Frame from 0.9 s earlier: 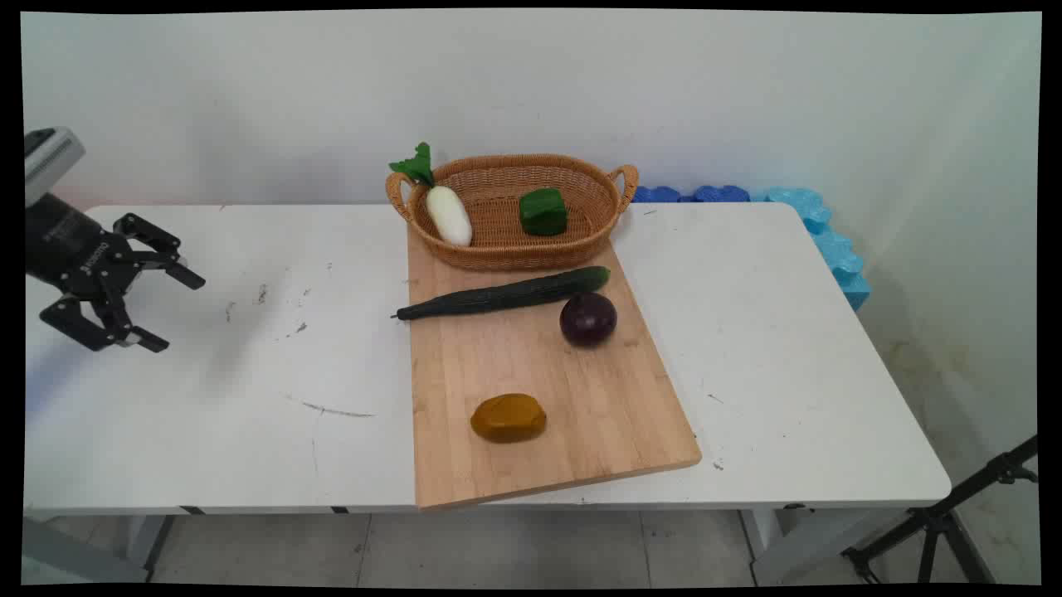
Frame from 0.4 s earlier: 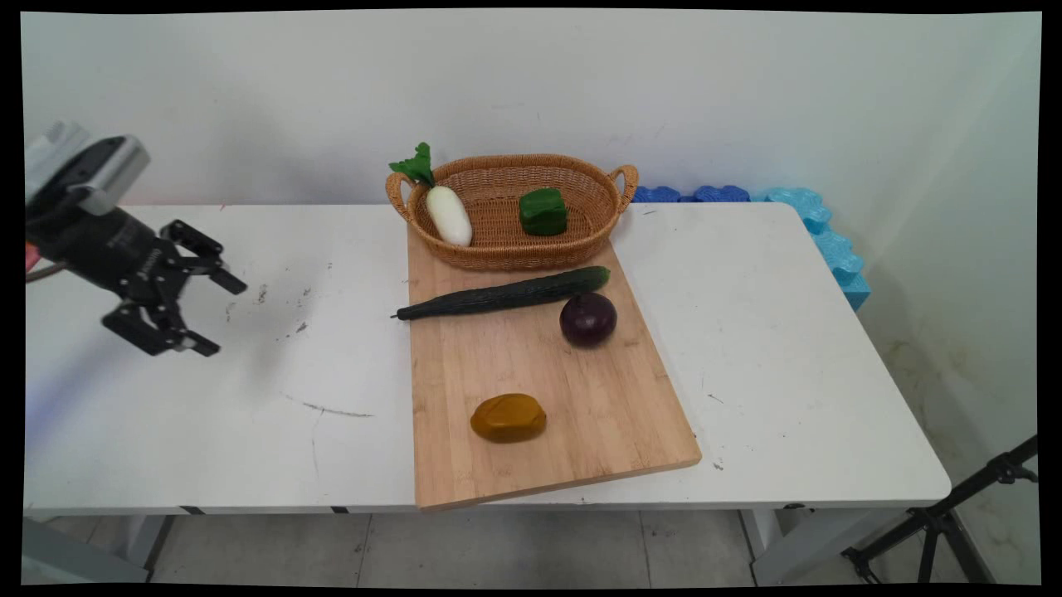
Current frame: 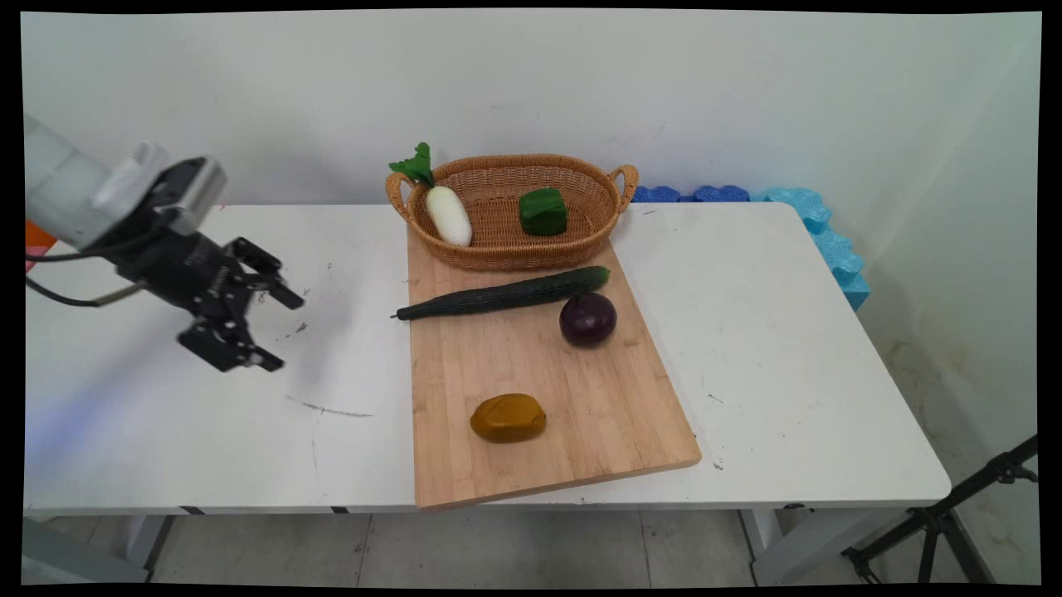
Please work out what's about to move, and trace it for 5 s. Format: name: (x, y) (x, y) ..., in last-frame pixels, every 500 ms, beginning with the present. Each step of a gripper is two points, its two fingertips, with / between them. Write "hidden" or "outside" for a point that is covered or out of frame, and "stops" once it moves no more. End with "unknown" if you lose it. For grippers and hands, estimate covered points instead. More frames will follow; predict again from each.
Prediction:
yellow-brown potato: (508, 418) (508, 418) (508, 418) (508, 418) (508, 418) (508, 418) (513, 413) (536, 355) (549, 270) (546, 197) (529, 169)
black robot gripper: (300, 303)/(277, 365) (372, 328)/(359, 389) (423, 348)/(413, 411) (473, 368)/(466, 431) (501, 381)/(497, 446) (516, 394)/(517, 448) (513, 396)/(521, 429) (536, 339)/(547, 374) (549, 258)/(560, 290) (546, 191)/(557, 218) (530, 163)/(540, 185)

